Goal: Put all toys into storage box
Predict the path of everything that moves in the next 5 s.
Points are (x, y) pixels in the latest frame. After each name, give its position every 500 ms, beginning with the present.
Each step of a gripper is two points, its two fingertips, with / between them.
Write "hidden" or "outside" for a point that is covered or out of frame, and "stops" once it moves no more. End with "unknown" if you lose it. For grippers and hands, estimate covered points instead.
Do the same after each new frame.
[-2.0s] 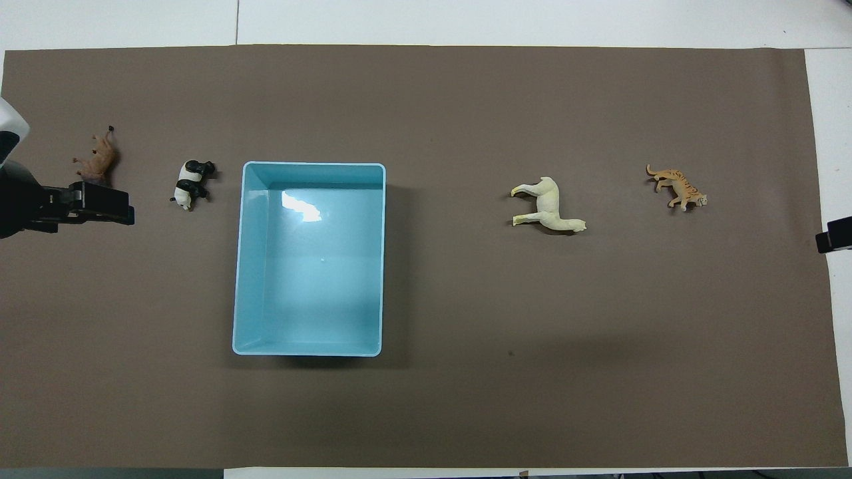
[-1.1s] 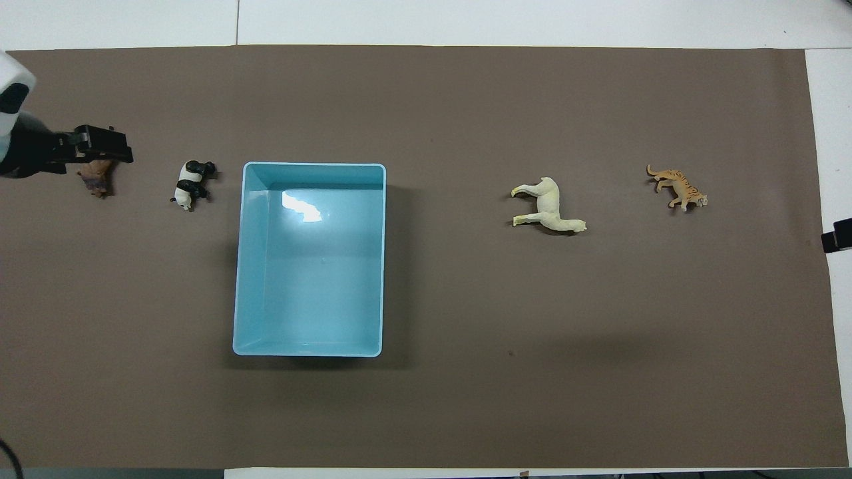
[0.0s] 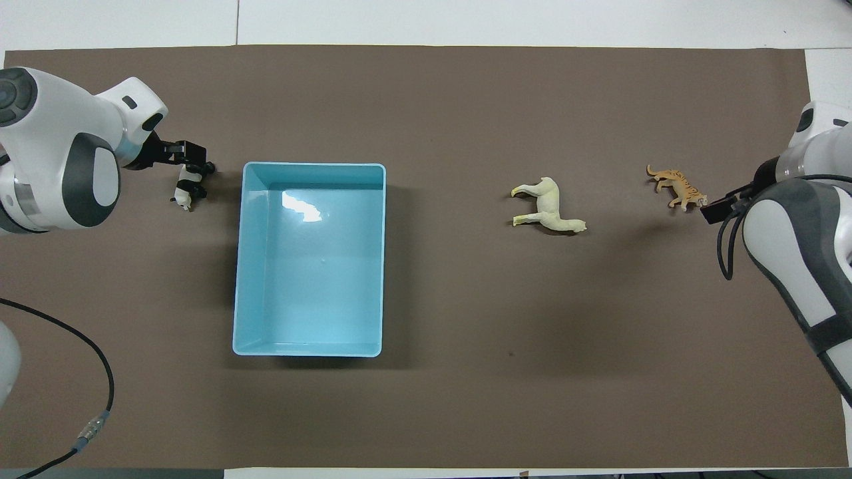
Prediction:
black and white toy panda: (192, 184) (186, 184) (180, 184) (178, 173) (246, 191) (289, 220) (286, 232) (286, 232) hidden (286, 232) (286, 232)
orange toy tiger: (678, 188) (678, 188) (678, 188) (679, 186) (682, 184) (704, 166) (637, 149) (502, 152) hidden hidden (333, 270)
robot's left gripper: (197, 160)/(150, 160) (213, 174)/(169, 171) (193, 168)/(167, 167) (159, 144)/(128, 146) (293, 171)/(261, 178) (301, 178)/(244, 190) (72, 150)/(12, 155) (84, 162)/(36, 156) (119, 170)/(73, 162) (117, 175)/(72, 169) (116, 180)/(73, 177)
robot's right gripper: (751, 189)/(704, 213) (720, 174)/(682, 205) (705, 177)/(670, 206) (700, 182)/(668, 210) (695, 189)/(673, 206) (714, 170)/(690, 188) (728, 159)/(693, 172) (458, 215)/(415, 217) (330, 253)/(293, 256) (359, 263)/(301, 259) (498, 198)/(440, 196)

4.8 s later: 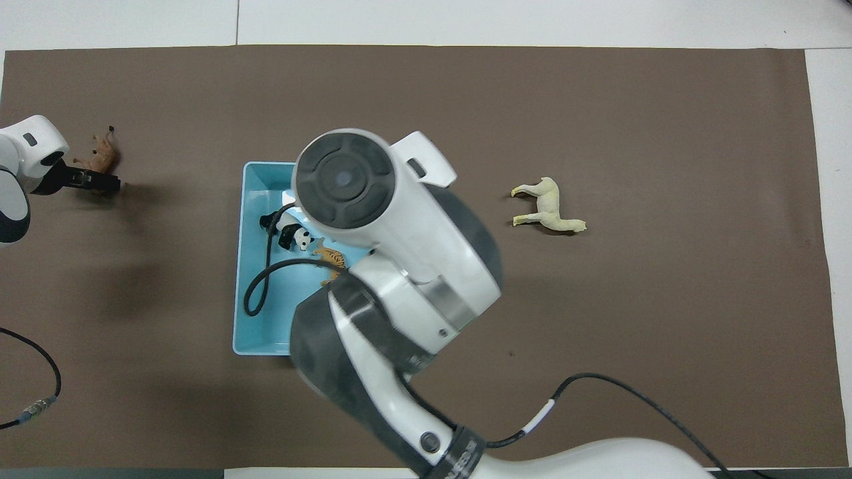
brown toy lion: (98, 165) (106, 165) (101, 152) (110, 115) (213, 160) (308, 209) (310, 212) (310, 212) hidden hidden (313, 201)
orange toy tiger: (333, 270) (333, 270) (333, 270) (333, 270) (333, 270) (333, 270) (333, 270) (333, 270) hidden hidden (342, 291)
cream toy llama: (547, 208) hidden (547, 208) (547, 208) (547, 208) (547, 207) (555, 200) (405, 193) hidden hidden (341, 241)
robot's left gripper: (112, 182)/(67, 178) (110, 177)/(88, 176) (105, 151)/(82, 152) (155, 128)/(129, 134) (255, 185)/(230, 191) (267, 195)/(217, 212) (136, 162)/(83, 176) (101, 158)/(38, 171) (88, 218)/(19, 231) (89, 220)/(20, 234) (73, 217)/(2, 232)
robot's right gripper: (437, 215)/(376, 210) (551, 197)/(499, 197) (588, 201)/(539, 199) (582, 198)/(534, 197) (579, 201)/(532, 203) (565, 200)/(529, 202) (563, 192)/(542, 193) (429, 184)/(402, 181) (310, 207)/(285, 203) (341, 239)/(284, 218) (528, 172)/(462, 161)

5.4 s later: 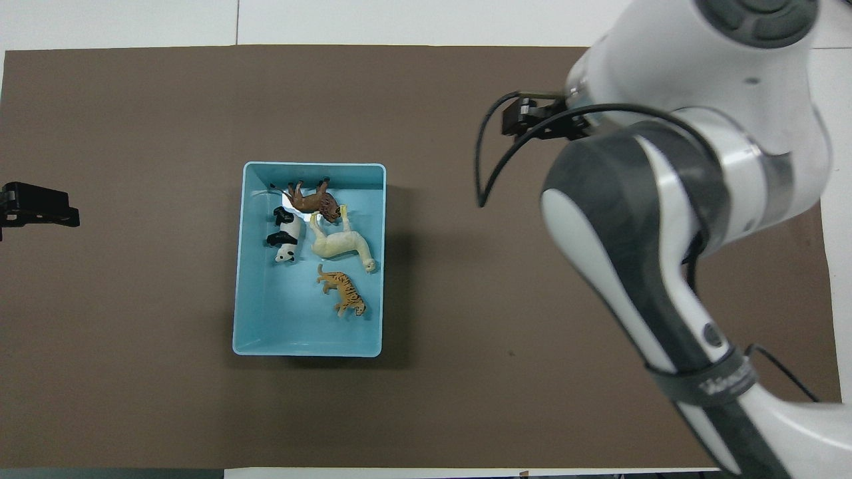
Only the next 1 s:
robot's right gripper: (704, 117)/(638, 117) (828, 163)/(759, 166) outside/(799, 220)

